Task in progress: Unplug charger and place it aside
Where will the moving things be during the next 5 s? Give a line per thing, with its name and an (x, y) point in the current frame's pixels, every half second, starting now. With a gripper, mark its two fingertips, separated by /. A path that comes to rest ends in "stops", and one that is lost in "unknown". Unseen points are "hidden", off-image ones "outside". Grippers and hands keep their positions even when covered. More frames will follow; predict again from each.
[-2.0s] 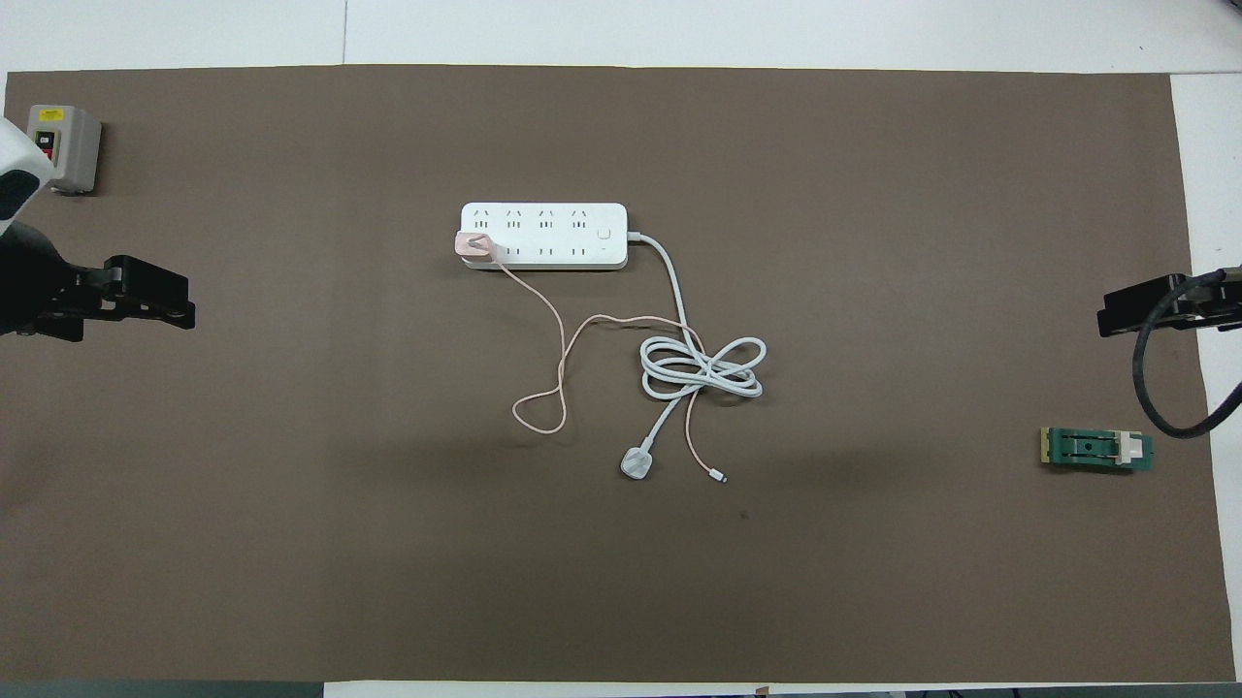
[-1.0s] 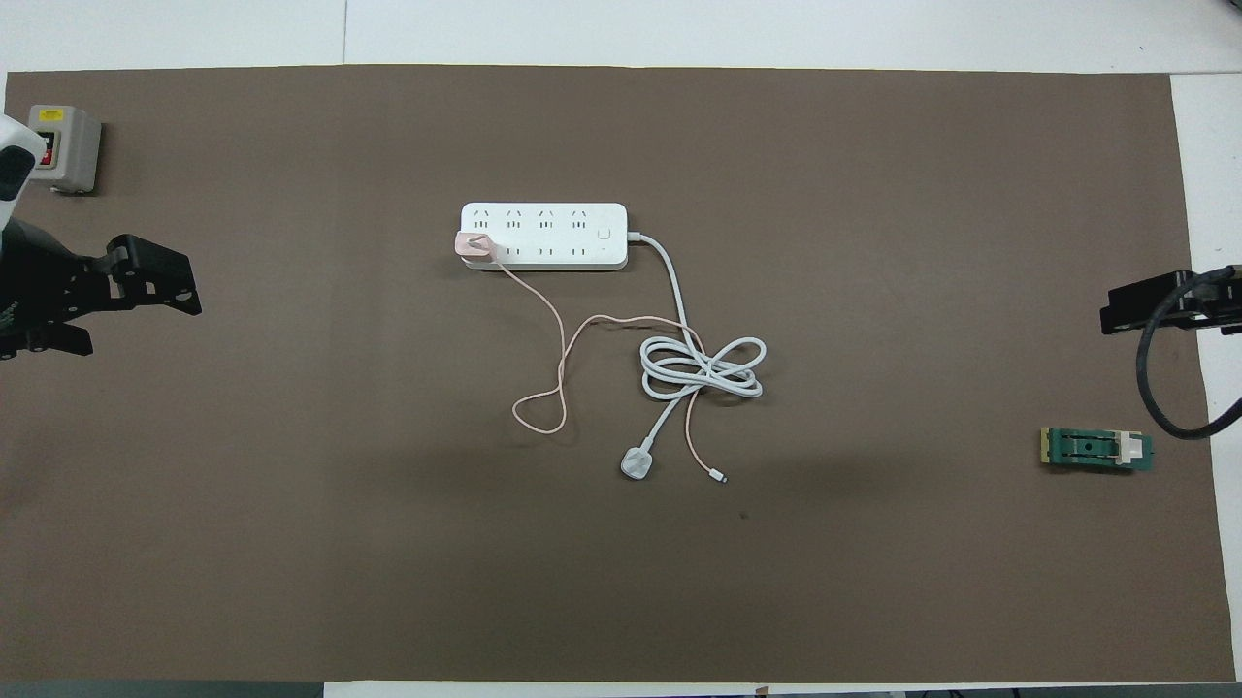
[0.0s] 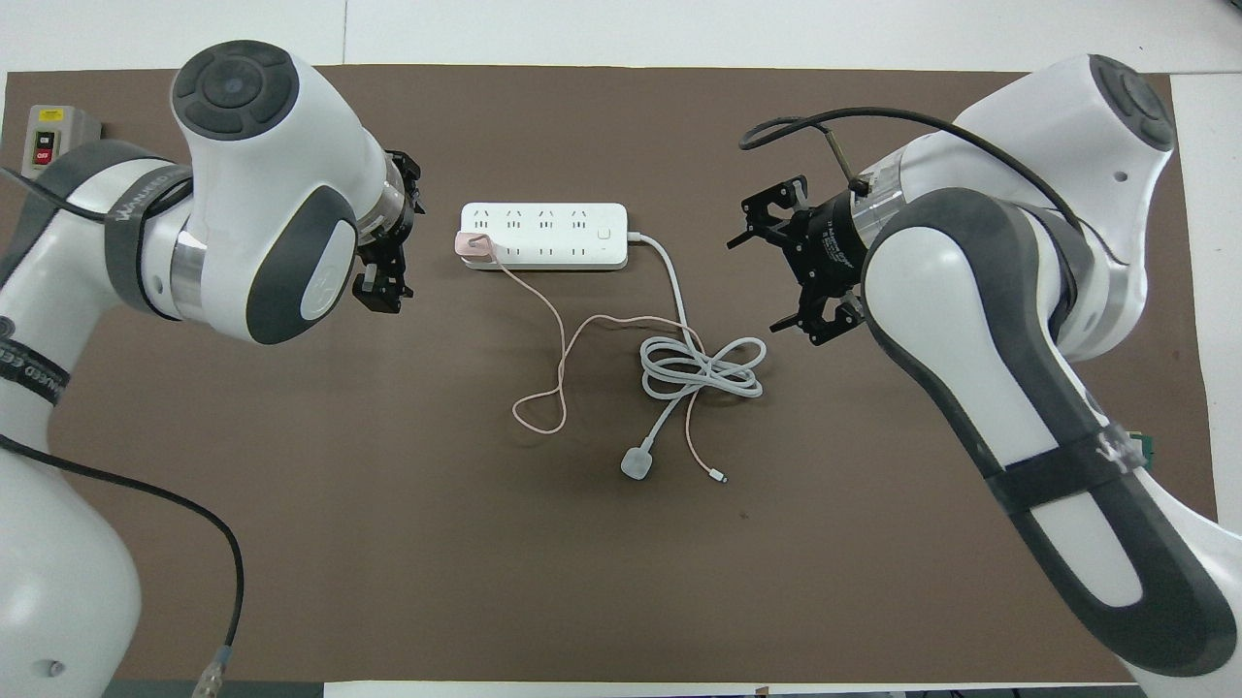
pink charger with cable: (473, 244) (473, 244) (473, 244) (473, 244) (473, 244) (473, 244) (473, 244) (473, 244) (473, 244) (473, 243) (447, 243)
robot's left gripper: (402, 212)/(388, 291) (440, 186)/(439, 256) (451, 182)/(451, 252) (468, 193)/(467, 262) (468, 205)/(466, 263) (475, 222)/(473, 261) (475, 232)/(474, 254) (475, 232)/(474, 254) (475, 232)/(474, 255) (475, 232)/(473, 254) (434, 235)/(429, 260)
robot's right gripper: (796, 325)/(752, 251) (654, 317)/(634, 244) (614, 292)/(606, 225) (588, 260)/(585, 196) (583, 248)/(580, 184) (588, 257)/(582, 193) (581, 263)/(573, 200) stops

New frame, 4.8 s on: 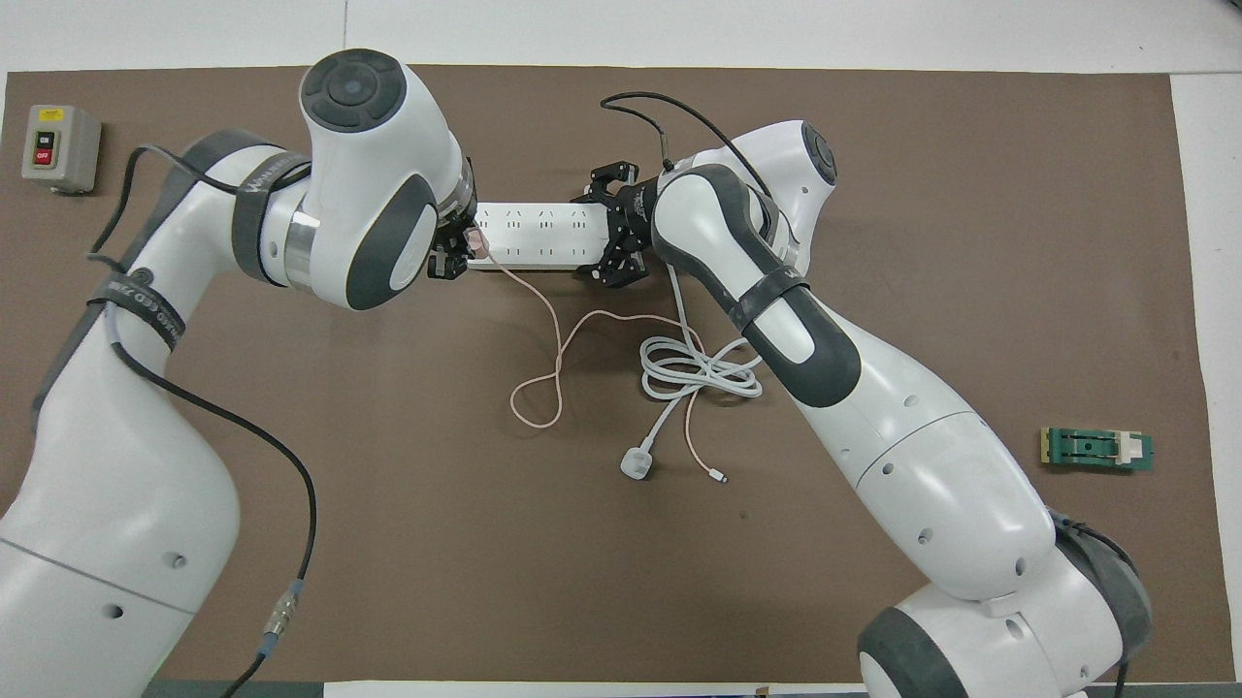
pink charger with cable: (466, 240) (426, 247) (383, 260) (318, 329) (285, 399) (286, 434) (294, 455) (299, 467) stops
robot's left gripper: (466, 228)/(464, 251) (420, 242)/(413, 268) (399, 249)/(377, 270) (327, 329)/(298, 335) (311, 399)/(284, 396) (304, 434)/(281, 429) (302, 444)/(276, 439) (271, 442)/(199, 434) (208, 391)/(129, 389) (95, 309)/outside (67, 299)/outside
robot's right gripper: (581, 269)/(574, 208) (581, 269)/(574, 208) (579, 270)/(573, 207) (589, 253)/(581, 185) (670, 211)/(662, 134) (787, 192)/(771, 105) (914, 202)/(867, 125) (1065, 199)/(981, 170) (1173, 216)/(1071, 217) outside/(1134, 301) outside/(1149, 300)

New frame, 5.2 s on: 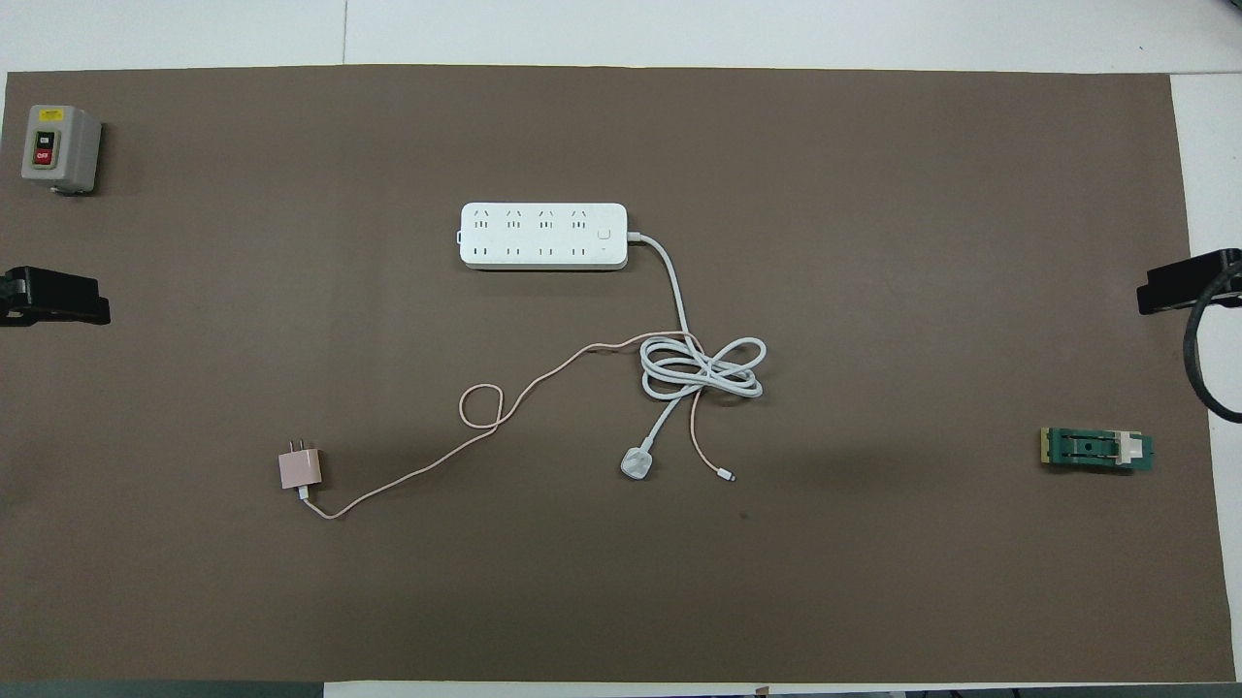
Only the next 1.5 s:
robot's left gripper: (94, 311)/outside (107, 332)/outside (120, 332)/(11, 345) (134, 339)/(27, 352)

